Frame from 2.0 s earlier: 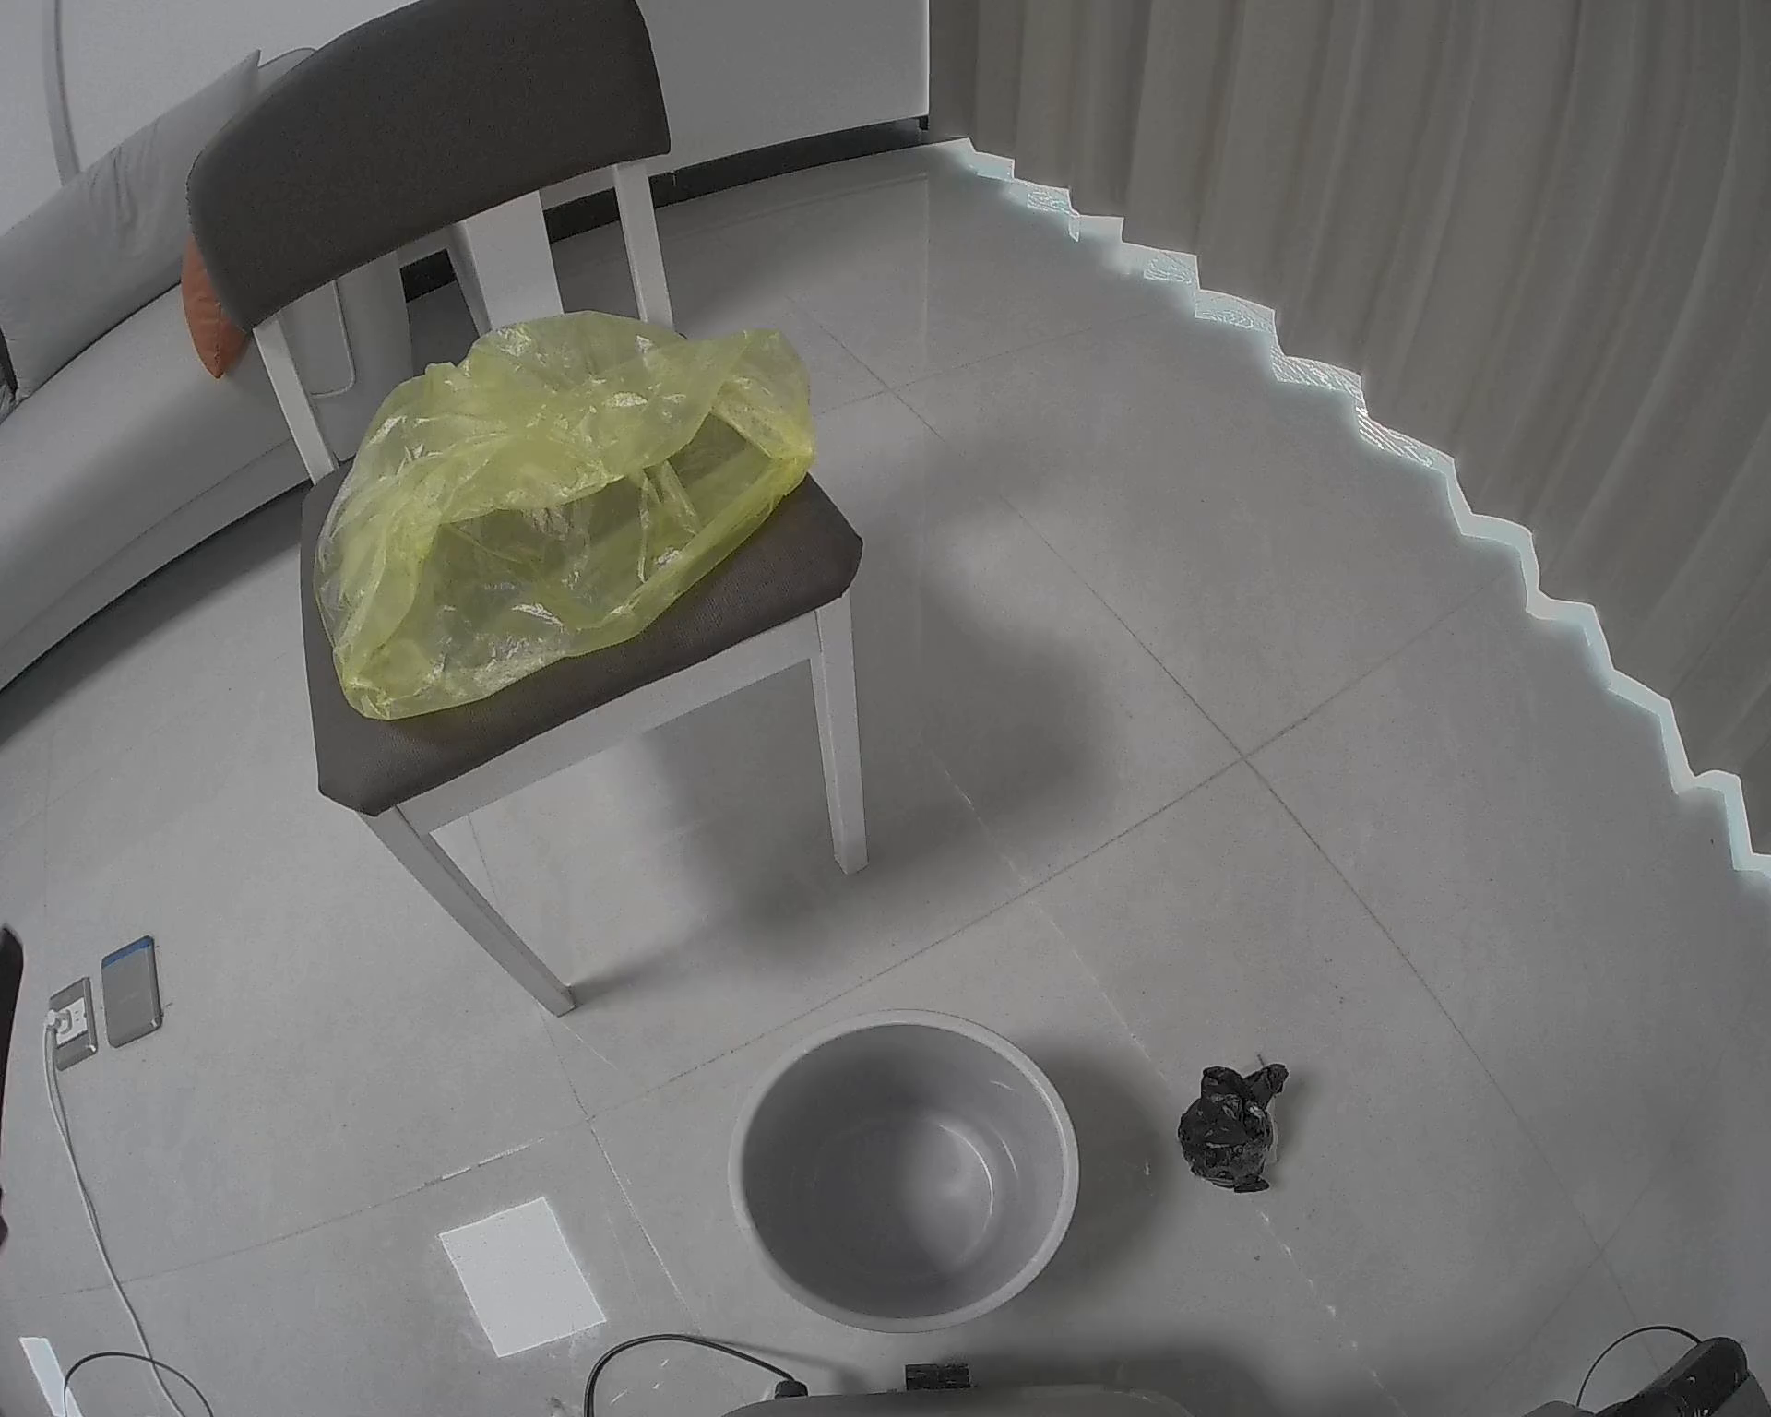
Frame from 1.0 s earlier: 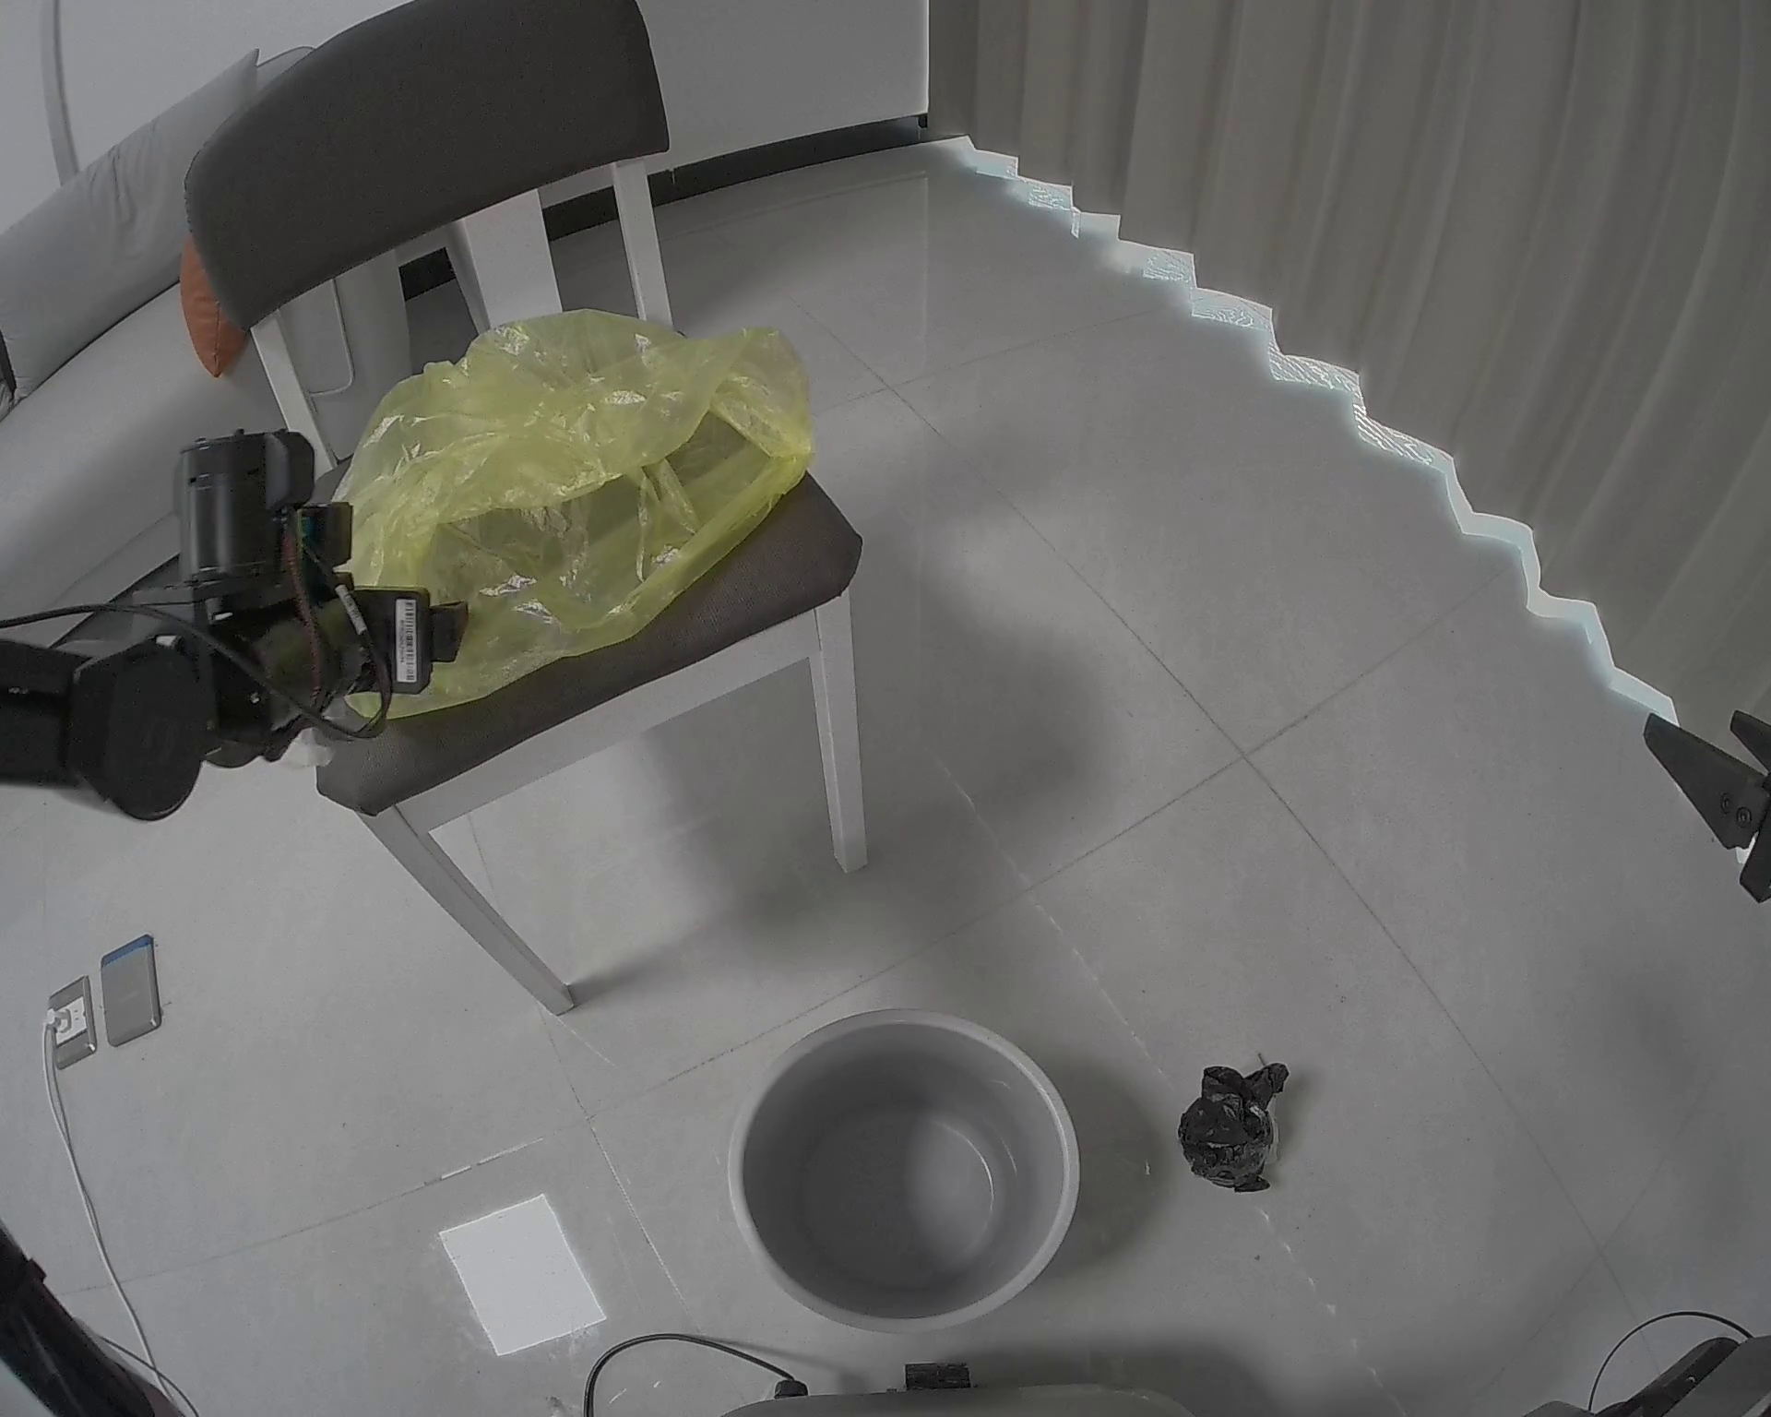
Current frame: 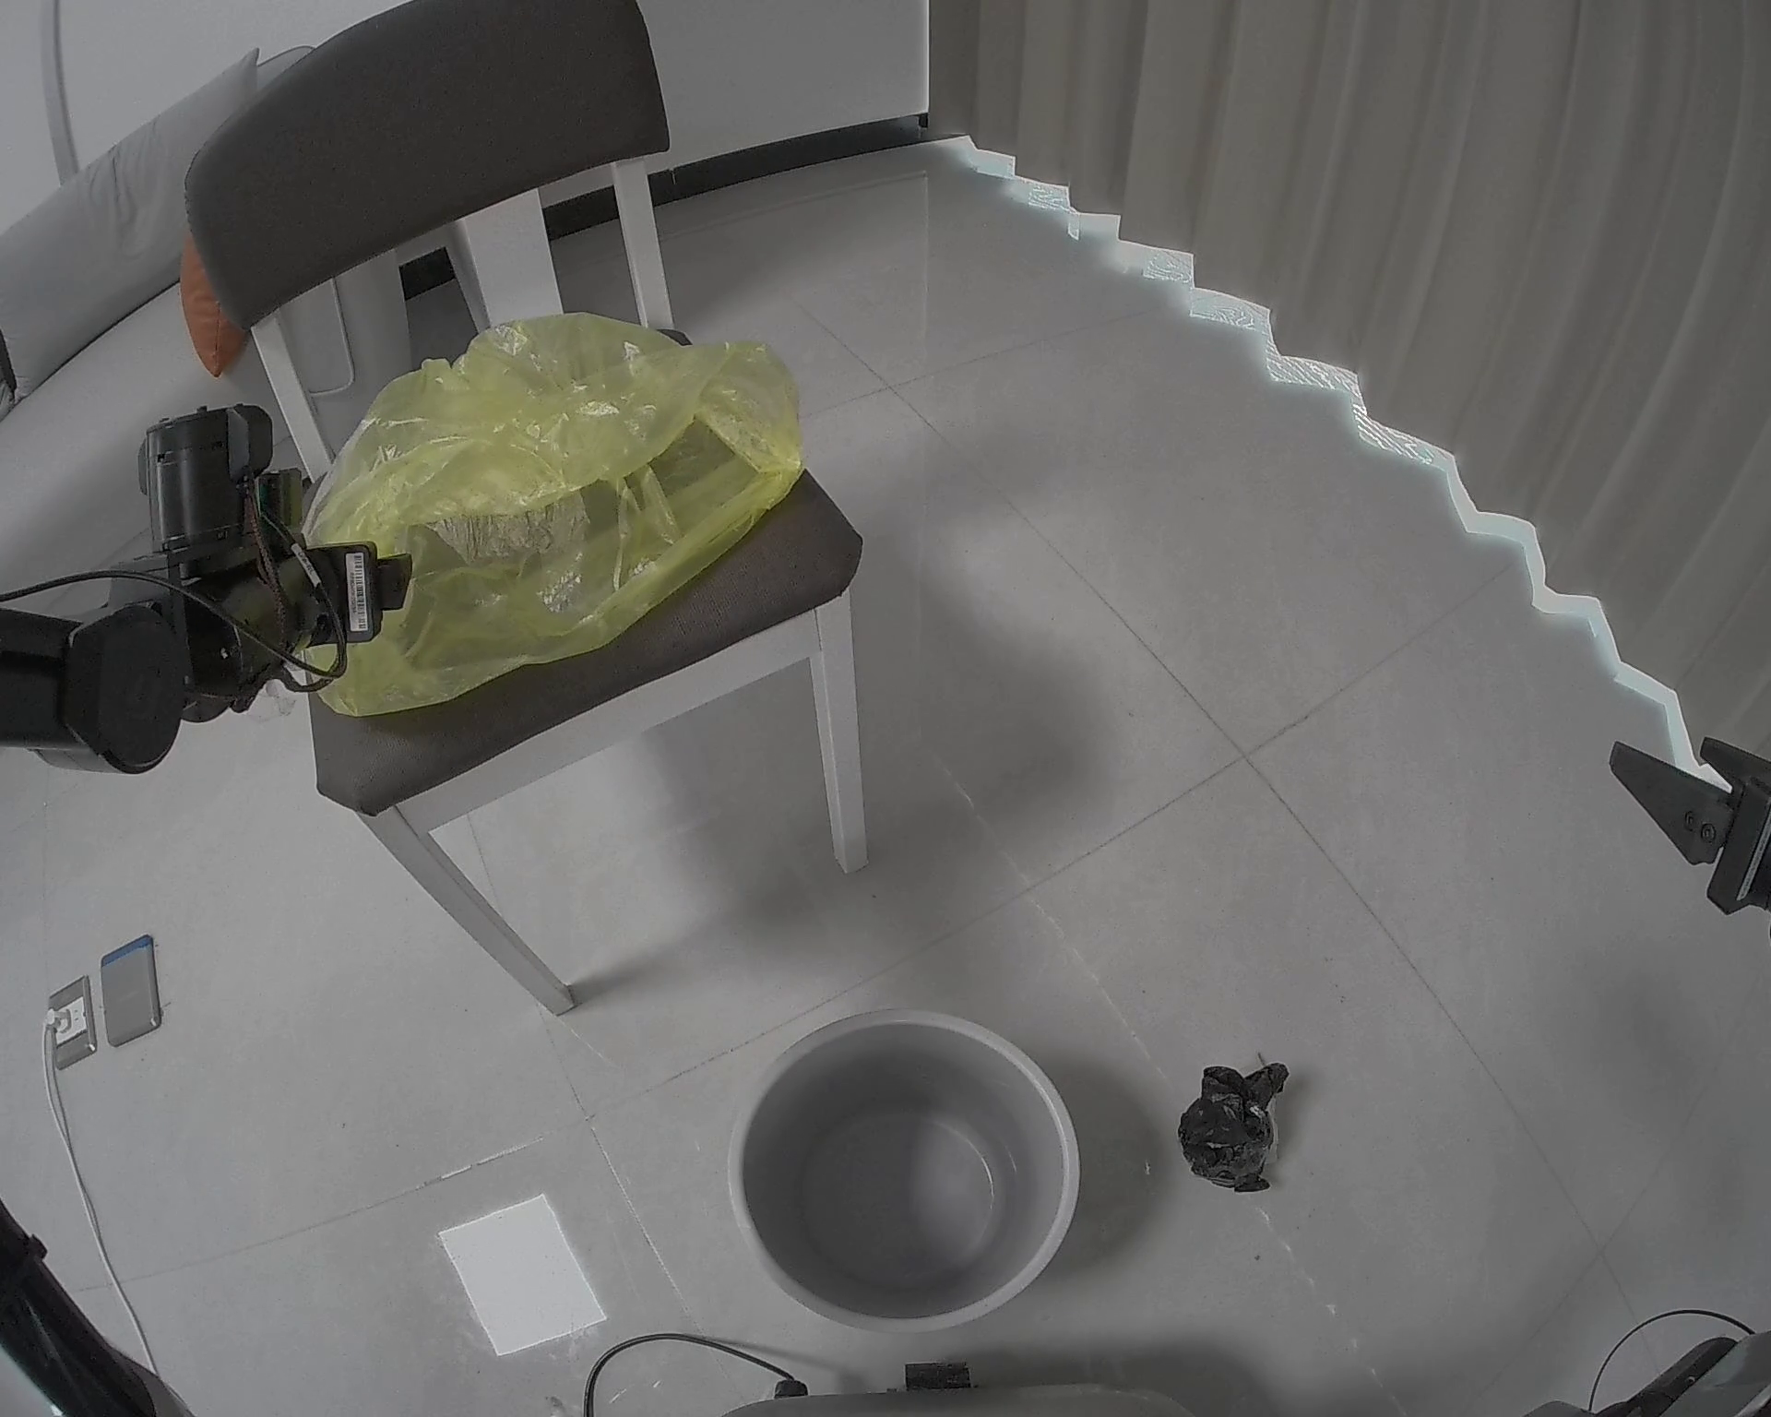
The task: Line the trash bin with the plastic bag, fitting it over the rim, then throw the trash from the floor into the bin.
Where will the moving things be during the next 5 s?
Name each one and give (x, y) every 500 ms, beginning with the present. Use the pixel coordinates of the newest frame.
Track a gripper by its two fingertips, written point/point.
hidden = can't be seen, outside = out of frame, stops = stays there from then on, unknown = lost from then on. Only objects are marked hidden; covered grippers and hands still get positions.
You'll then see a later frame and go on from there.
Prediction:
yellow plastic bag: (540, 509) (655, 505) (771, 501) (871, 501) (910, 514) (949, 527) (981, 549) (989, 611) (996, 673) (969, 969) (982, 1118)
robot's left gripper: (280, 584)/(407, 578) (355, 547)/(362, 546) (603, 360)/(612, 365) (756, 331)/(766, 342) (802, 336)/(812, 347) (816, 238)/(827, 247) (837, 216)/(848, 225) (871, 244)/(882, 254) (768, 407)/(781, 410) (659, 910)/(670, 912) (693, 1063)/(702, 1064)
robot's right gripper: (1620, 751)/(1705, 750) (1604, 750)/(1687, 748) (1555, 604)/(1640, 615) (1419, 557)/(1512, 566) (1451, 530)/(1538, 546) (1356, 740)/(1448, 712) (1253, 705)/(1354, 692) (1241, 753)/(1249, 752) (1258, 800)/(1263, 800) (1253, 907)/(1259, 906) (1253, 1044)/(1258, 1042)

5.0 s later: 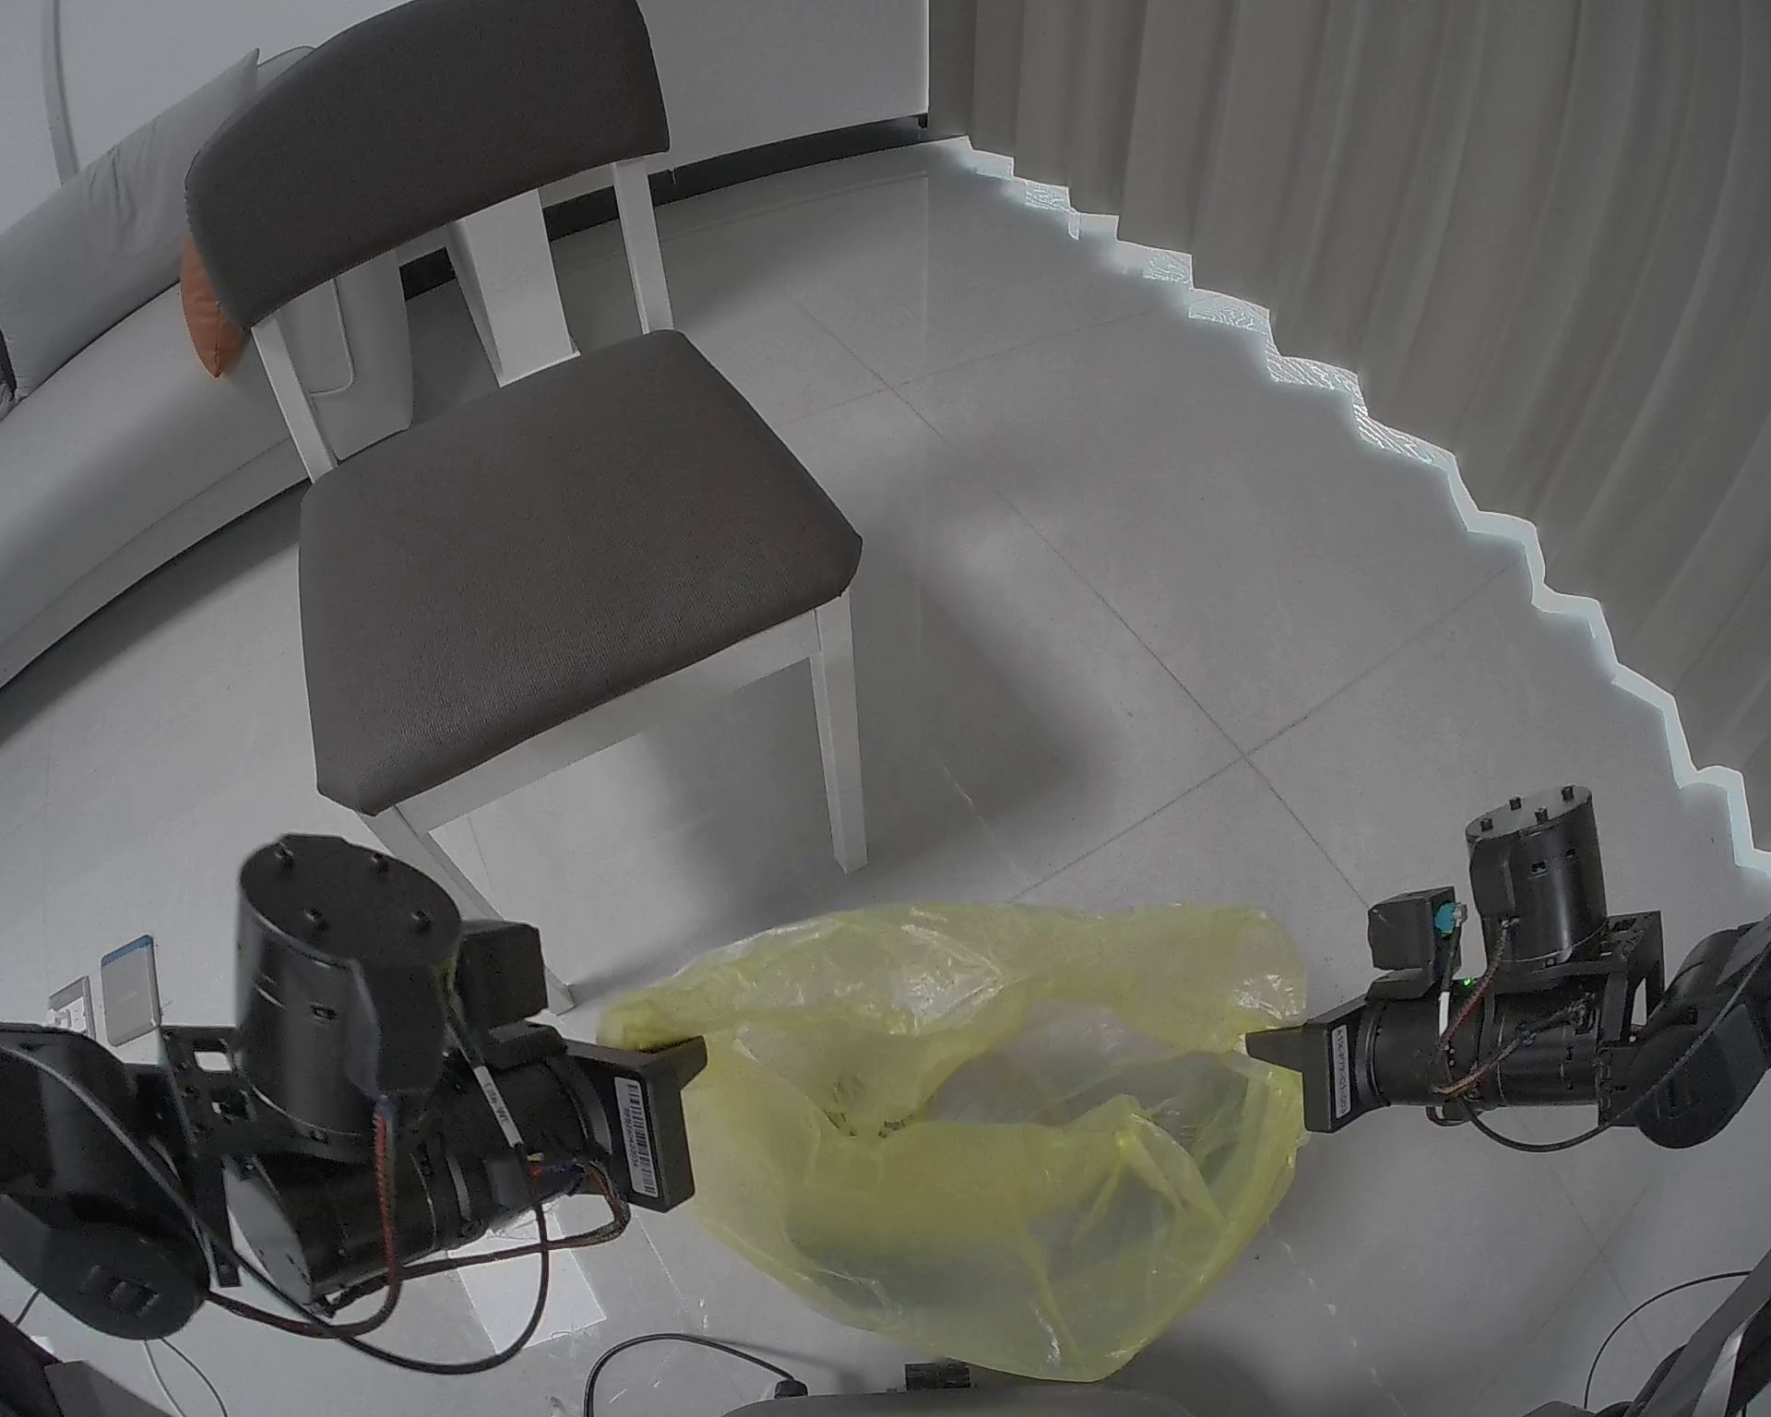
yellow plastic bag: (982, 1118) (947, 1171) (926, 1187) (912, 1155) (908, 1175) (902, 1190) stops
robot's left gripper: (693, 1063)/(702, 1064) (696, 1146)/(704, 1147) (690, 1176)/(697, 1177) (671, 1125)/(677, 1126) (662, 1177)/(669, 1178) (653, 1171)/(694, 1176) (584, 1181)/(715, 1197) (583, 1162)/(715, 1179) (573, 1114)/(713, 1132) stops
robot's right gripper: (1253, 1044)/(1258, 1042) (1183, 1103)/(1189, 1101) (1156, 1148)/(1161, 1145) (1107, 1102)/(1111, 1100) (1082, 1119)/(1157, 1087) (1010, 1042)/(1119, 983) (962, 1076)/(1064, 1006) (968, 1124)/(1062, 1030) (953, 1104)/(1041, 1010) (1012, 975)/(1016, 971) (1011, 948)/(1018, 941)

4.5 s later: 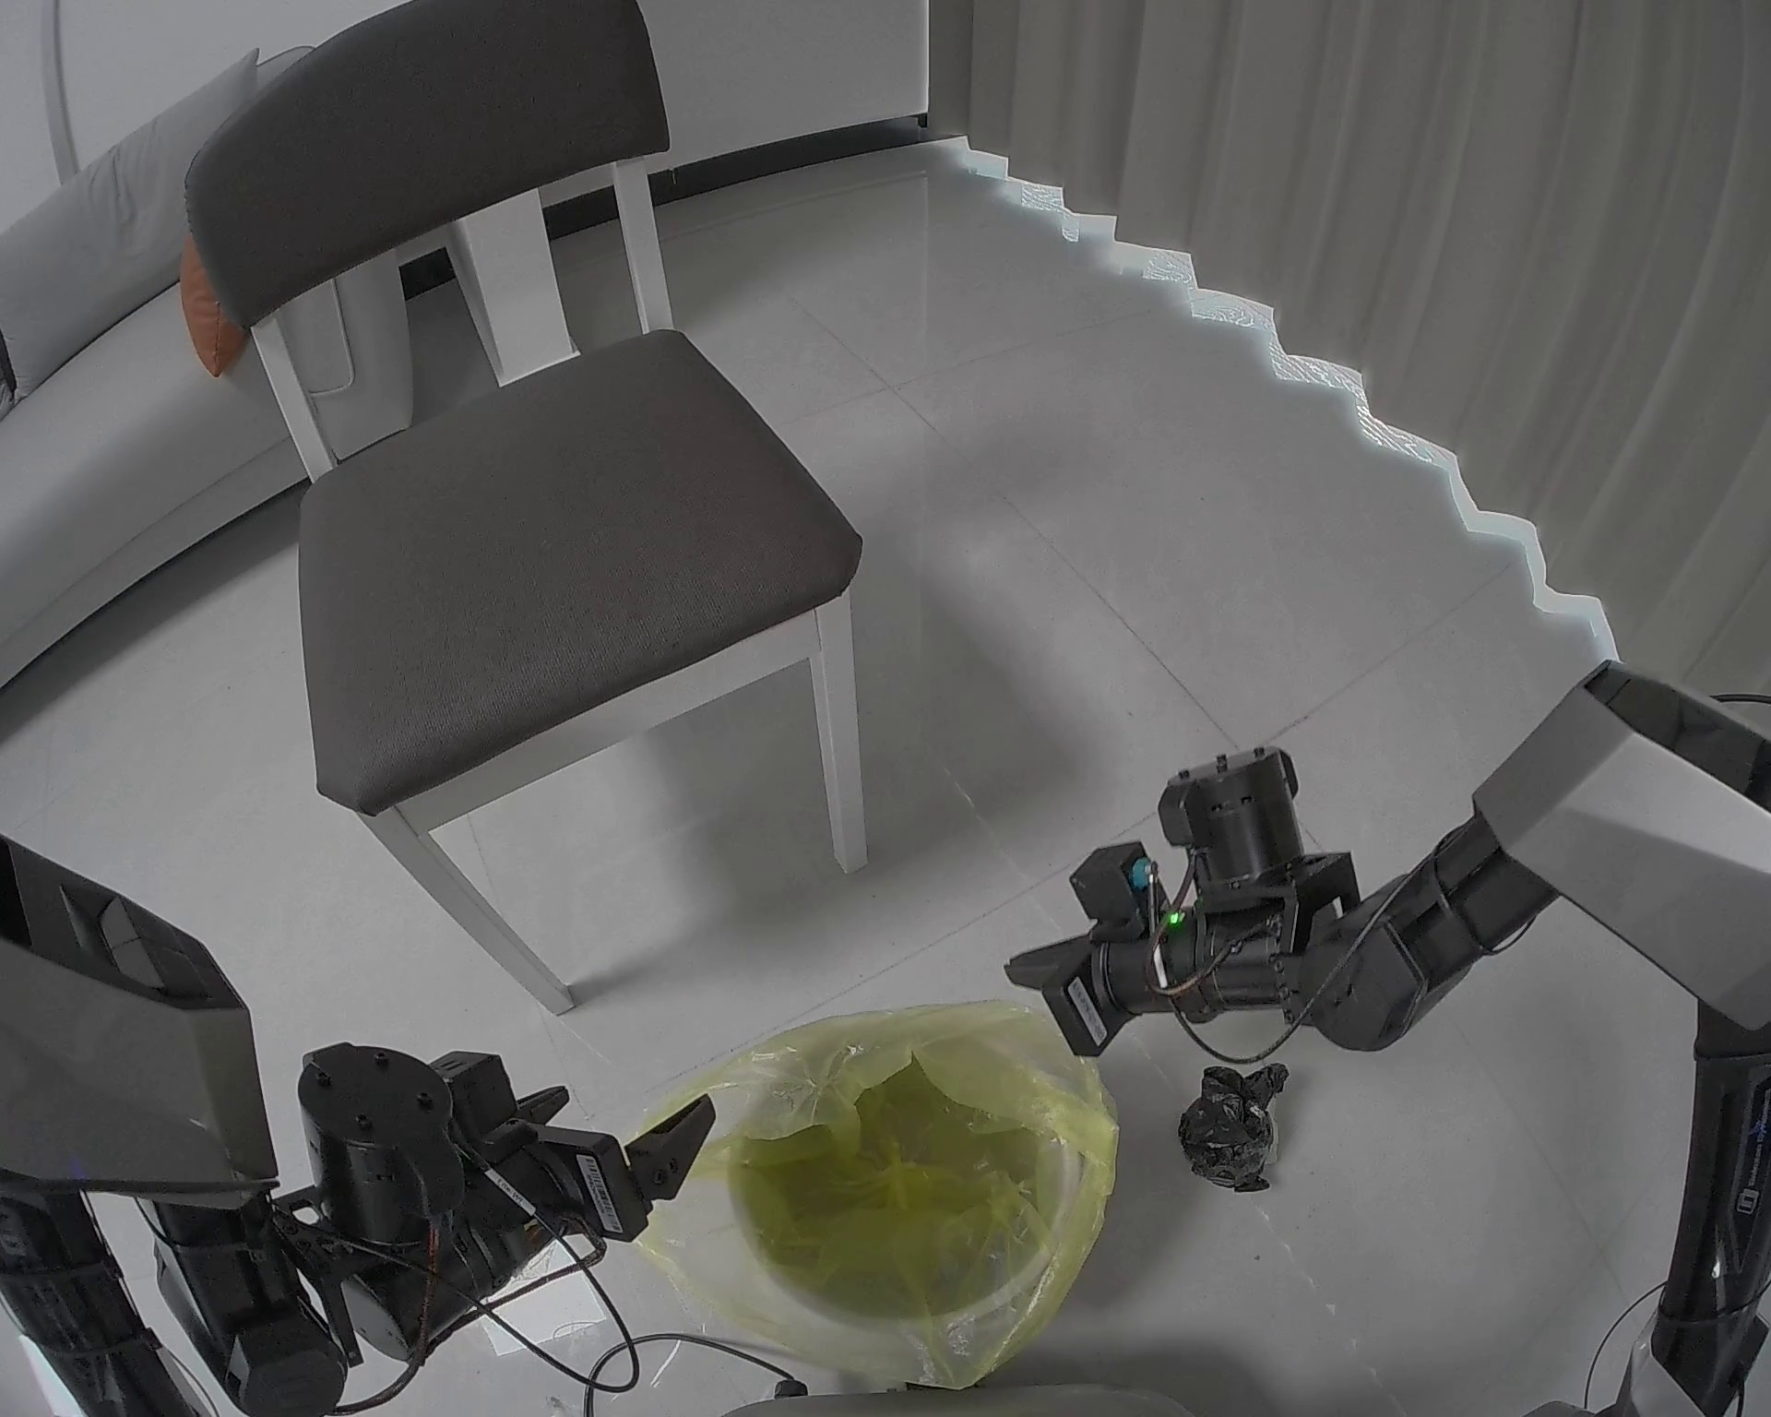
robot's left gripper: (569, 1104)/(708, 1119) (572, 1113)/(710, 1123) (572, 1117)/(709, 1125) (569, 1119)/(707, 1126) (559, 1115)/(695, 1119) (543, 1110)/(677, 1110) (556, 1098)/(687, 1098) (650, 1084)/(783, 1117) (708, 1096)/(786, 1119) (721, 1058)/(728, 1059) (725, 1050)/(731, 1051)
robot's right gripper: (1012, 975)/(1016, 971) (1011, 948)/(1018, 941) (989, 1058)/(1071, 965) (999, 1067)/(1026, 1034) (1001, 989)/(1005, 984) (1001, 962)/(1005, 958) (1004, 1024)/(1007, 1020) (1009, 1030)/(1013, 1026) (1004, 1025)/(1008, 1020) (1009, 1002)/(1013, 998) (1013, 1010)/(1023, 1001)

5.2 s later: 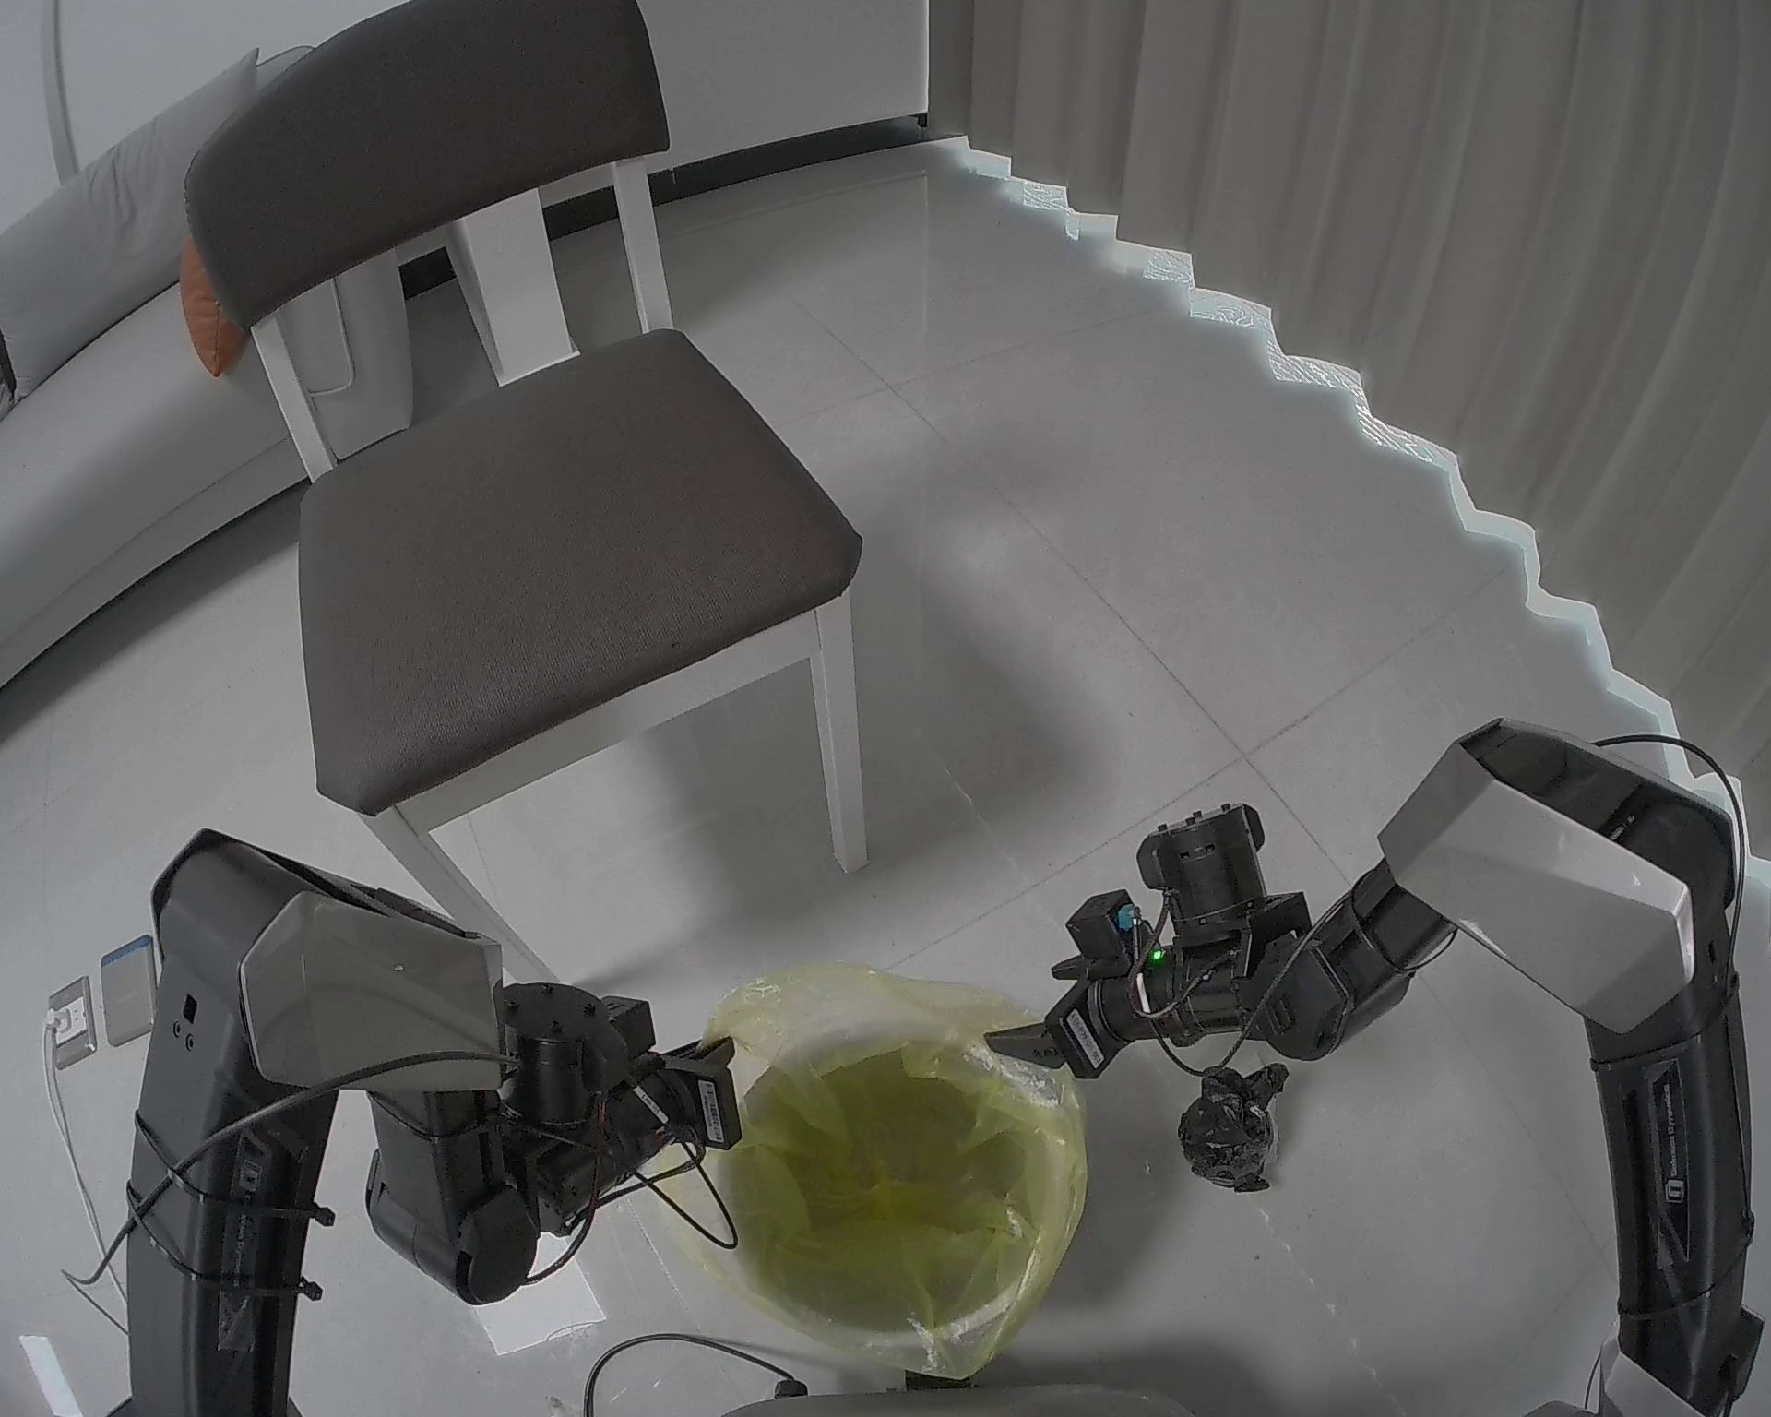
crumpled black trash: (1231, 1126) (1231, 1126) (1231, 1126) (1231, 1126) (1231, 1126) (1231, 1126) (1228, 1115) (1223, 1101) (1225, 1105) (1231, 1110) (1228, 1085)
robot's left gripper: (726, 1052)/(732, 1053) (687, 1058)/(779, 1069) (652, 1042)/(766, 1049) (651, 1039)/(761, 1043) (635, 949)/(749, 946) (629, 941)/(747, 940) (634, 951)/(750, 954) (648, 944)/(765, 947) (662, 952)/(782, 955) stops
robot's right gripper: (992, 1040)/(1053, 980) (1063, 1015)/(1145, 941) (1151, 1008)/(1231, 943) (1168, 1099)/(1244, 1031) (1189, 1129)/(1262, 1063) (1179, 1083)/(1252, 1021) (1176, 1081)/(1248, 1020) (1173, 1064)/(1247, 1006) (1191, 1072)/(1239, 1034) (1224, 1065)/(1228, 1062) (1262, 1067)/(1266, 1064)

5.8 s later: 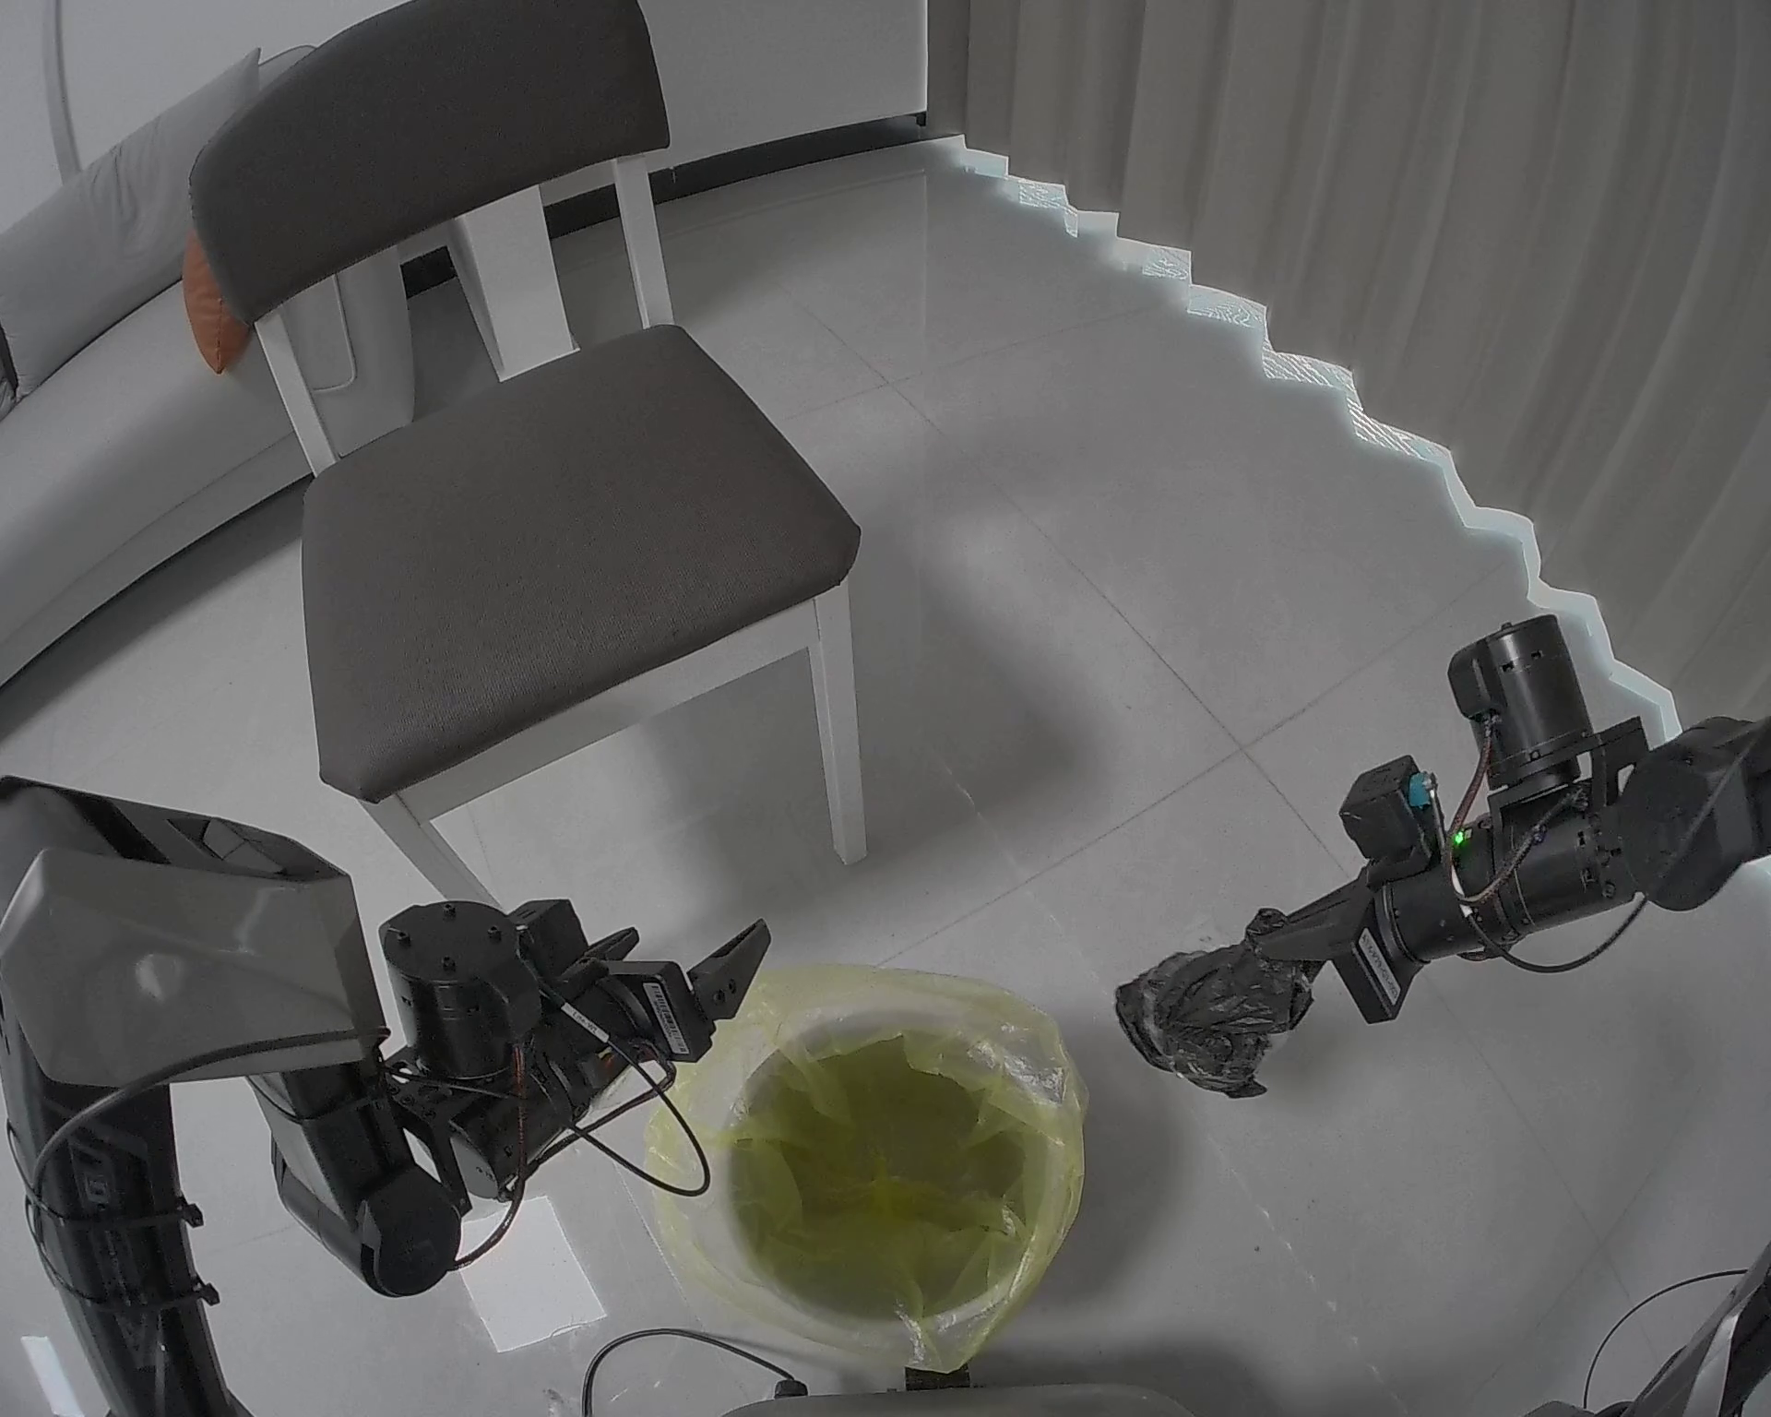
crumpled black trash: (1212, 1013) (1064, 1103) (988, 1141) (929, 1167) (887, 1194) (875, 1213) (860, 1227) stops
robot's left gripper: (640, 944)/(765, 943) (620, 929)/(747, 924) (606, 919)/(734, 912) (611, 917)/(739, 908) (609, 918)/(736, 907) (610, 919)/(738, 907) (610, 923)/(737, 912) (642, 962)/(765, 957) (626, 1028)/(740, 1043) (631, 1041)/(743, 1060) (539, 949)/(654, 957)
robot's right gripper: (1270, 948)/(1274, 943) (1120, 1011)/(1123, 1002) (947, 1106)/(950, 1097) (893, 1134)/(896, 1126) (875, 1164)/(878, 1157) (868, 1179)/(870, 1173) (853, 1217)/(908, 1096) (1029, 1059)/(1103, 940) (1218, 1004)/(1295, 897) (1269, 981)/(1347, 878) (1340, 937)/(1423, 844)

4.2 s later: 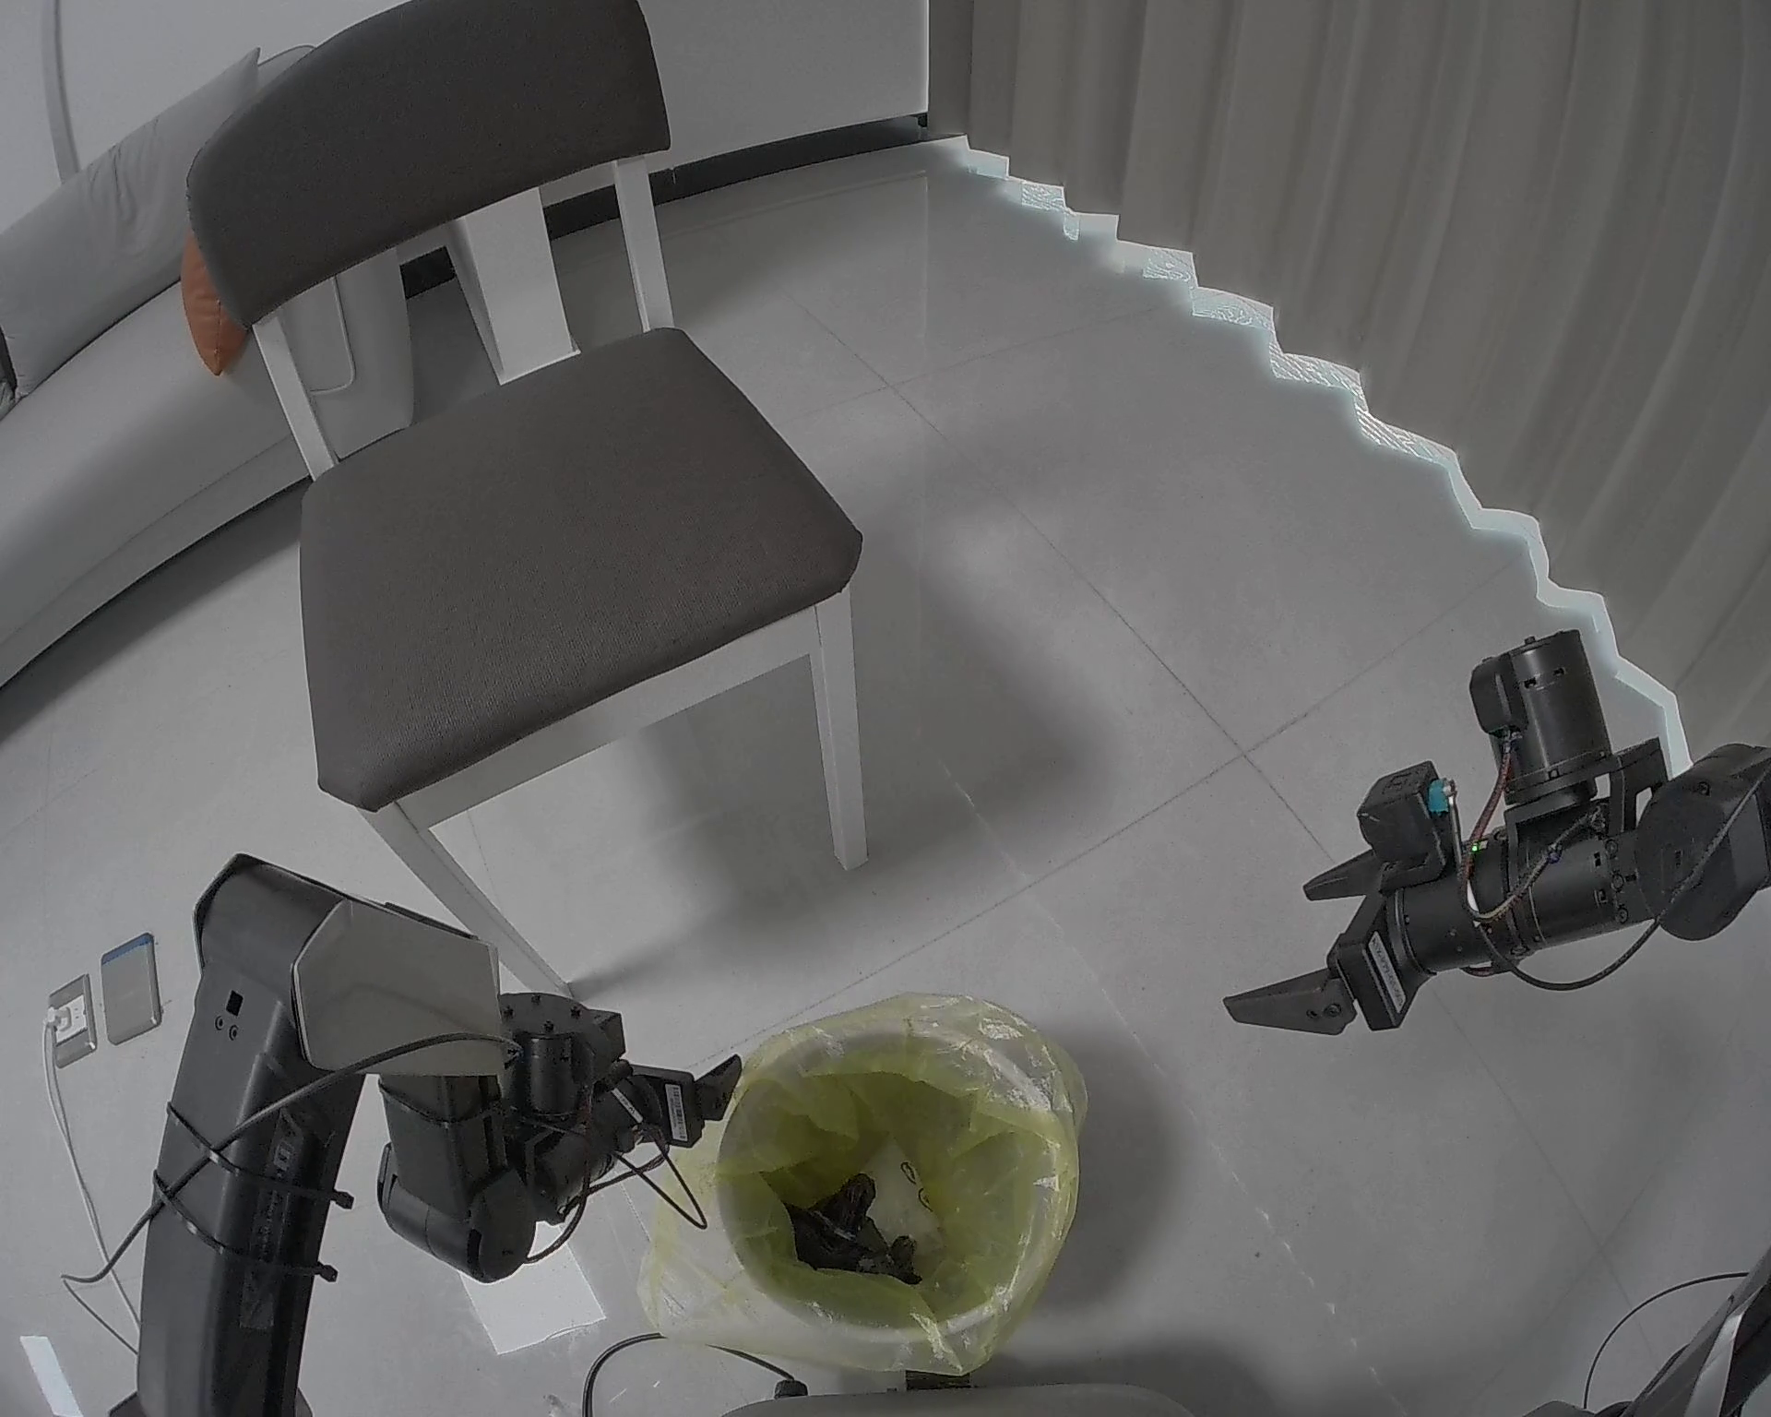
robot's left gripper: (626, 1054)/(738, 1072) (601, 1004)/(713, 1018) (505, 938)/(624, 947) (419, 884)/(545, 893) (340, 866)/(469, 880) (267, 845)/(395, 862) (234, 811)/(357, 817) (246, 777)/(363, 762) (270, 837)/(387, 823) stops
robot's right gripper: (1233, 1004)/(1311, 898) (1302, 954)/(1380, 852) (1368, 934)/(1456, 844) (1462, 918)/(1555, 842) (1577, 905)/(1663, 822) (1577, 893)/(1659, 808) (1293, 891)/(1396, 834) (1073, 962)/(1176, 921) (1000, 1055)/(1098, 1009) (982, 1077)/(1080, 1028) (1032, 1053)/(1036, 1051)

